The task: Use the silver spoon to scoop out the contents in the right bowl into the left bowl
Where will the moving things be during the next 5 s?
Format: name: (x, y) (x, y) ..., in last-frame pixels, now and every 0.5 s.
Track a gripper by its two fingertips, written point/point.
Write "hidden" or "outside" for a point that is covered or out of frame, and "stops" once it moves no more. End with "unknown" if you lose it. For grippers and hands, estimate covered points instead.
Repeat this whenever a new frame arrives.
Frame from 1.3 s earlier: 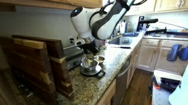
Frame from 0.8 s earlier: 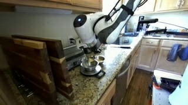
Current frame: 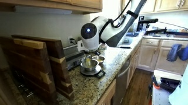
silver spoon: (90, 57) (88, 58) (86, 58) (85, 57) (87, 54) (90, 48) (97, 41) (105, 44) (106, 48) (107, 52) (108, 56)
gripper: (93, 53)/(93, 53) (93, 54)/(94, 54) (90, 53)/(90, 53) (90, 54)/(91, 54) (92, 49)/(92, 50) (95, 46)/(95, 46) (101, 39)/(101, 40) (108, 42)/(107, 43) (108, 49)/(107, 50) (107, 53)/(107, 54) (107, 56)/(107, 56)

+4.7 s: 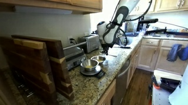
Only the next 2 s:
silver spoon: (108, 55) (108, 56) (109, 58) stops
gripper: (107, 54)/(107, 55) (107, 56)/(107, 56) (108, 56)/(107, 57) (107, 52)/(105, 56) (108, 48)/(105, 53)

